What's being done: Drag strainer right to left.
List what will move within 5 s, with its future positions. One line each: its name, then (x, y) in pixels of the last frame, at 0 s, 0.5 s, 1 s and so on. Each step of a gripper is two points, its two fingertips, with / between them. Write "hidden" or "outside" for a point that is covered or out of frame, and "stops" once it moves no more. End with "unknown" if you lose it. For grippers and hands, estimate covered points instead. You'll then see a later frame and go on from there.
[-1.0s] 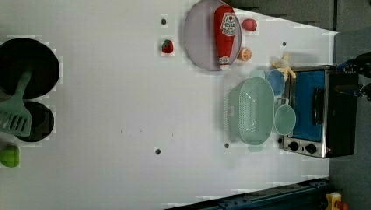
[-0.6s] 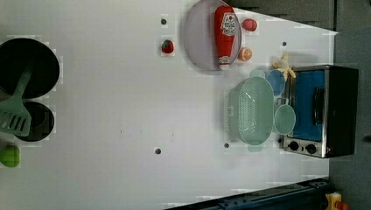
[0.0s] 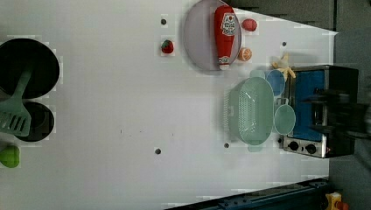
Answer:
green oval strainer: (251, 111) (251, 111) (250, 111) (243, 108) (232, 111) (222, 114) (205, 114) (183, 112) (170, 107) (162, 107) (157, 107)
black robot gripper: (301, 101)/(308, 127) (241, 110)/(248, 134) (239, 100)/(238, 125) (231, 100)/(232, 124) (220, 105)/(222, 129) (209, 104)/(209, 129) (190, 102)/(190, 129) (165, 99)/(163, 127) (150, 96)/(150, 125) (141, 94)/(140, 124) (140, 97)/(143, 128)

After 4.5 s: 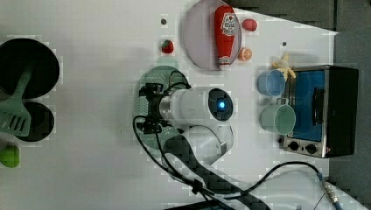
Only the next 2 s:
green oval strainer: (162, 107) (157, 107) (152, 107) stops
black robot gripper: (141, 94)/(140, 124) (140, 97)/(143, 128) (138, 100)/(145, 131) outside outside

